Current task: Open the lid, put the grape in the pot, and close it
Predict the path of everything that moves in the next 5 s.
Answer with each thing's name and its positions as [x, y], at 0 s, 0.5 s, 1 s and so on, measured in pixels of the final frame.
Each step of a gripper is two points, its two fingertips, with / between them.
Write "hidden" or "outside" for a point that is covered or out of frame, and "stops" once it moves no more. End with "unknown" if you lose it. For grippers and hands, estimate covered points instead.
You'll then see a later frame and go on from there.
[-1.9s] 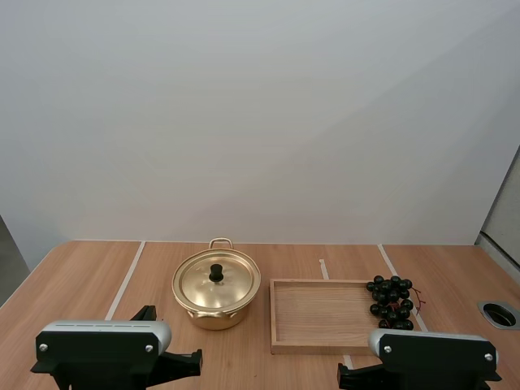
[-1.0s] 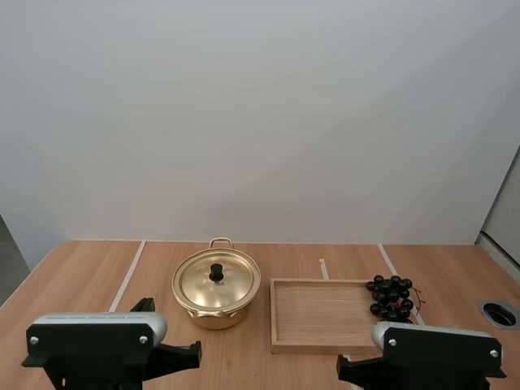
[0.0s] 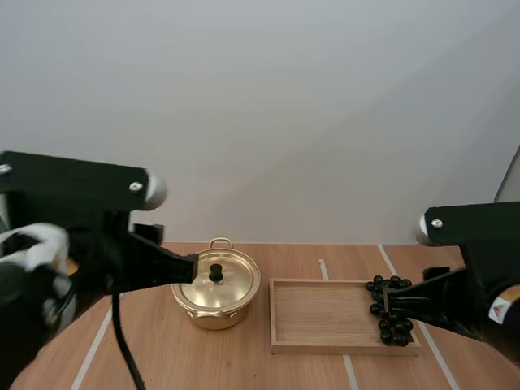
gold pot lid with black knob: [216, 280] [216, 280] [216, 280] [211, 269] [201, 235] [193, 185] [185, 140] [177, 102] [163, 68] [149, 34] [135, 0]
bunch of dark grapes: [392, 310] [392, 310] [392, 310] [392, 310] [391, 310] [390, 310] [375, 294] [336, 257] [298, 267] [261, 277] [223, 287]
left gripper: [158, 232]/[195, 266] [227, 245]/[233, 265] [219, 260]/[226, 271] [210, 259]/[216, 265] [199, 224]/[207, 230] [189, 175]/[199, 183] [180, 130]/[192, 139] [171, 89]/[185, 99] outside outside outside
right gripper: [386, 301]/[427, 275] [375, 299]/[396, 278] [375, 299]/[396, 277] [377, 296]/[398, 274] [375, 295]/[398, 274] [360, 300]/[386, 281] [337, 293]/[363, 273] [301, 267]/[321, 241] [286, 259]/[309, 229] [271, 251]/[297, 216] [255, 243]/[285, 203]

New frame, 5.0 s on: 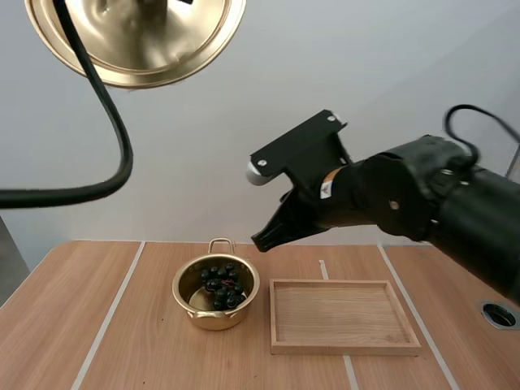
gold pot lid with black knob: [135, 0] [125, 0] [116, 0] [106, 0] [103, 0] [99, 0] [139, 96] [179, 192] [212, 271] [216, 278] [216, 280]
left gripper: outside outside outside outside outside outside outside outside [210, 259]/[217, 266] [226, 249]/[231, 266] [222, 213]/[233, 257]
right gripper: [255, 243]/[285, 203] [241, 259]/[266, 228] [226, 275]/[247, 253] [212, 291]/[228, 279] [208, 268]/[230, 251] [203, 245]/[232, 224] [244, 271]/[272, 241] [286, 296]/[312, 257] [318, 316]/[344, 271] [328, 308]/[356, 263] [337, 280]/[373, 234]

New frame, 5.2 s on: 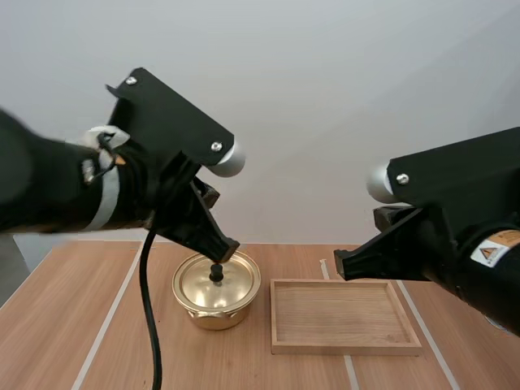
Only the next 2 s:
left gripper: [214, 196]/[230, 253] [195, 240]/[222, 301] [176, 285]/[215, 348] [171, 309]/[214, 372] [177, 320]/[217, 382]
right gripper: [339, 265]/[379, 218] [335, 308]/[378, 260] [332, 351]/[377, 303] [330, 373]/[374, 326] [328, 382]/[371, 335]

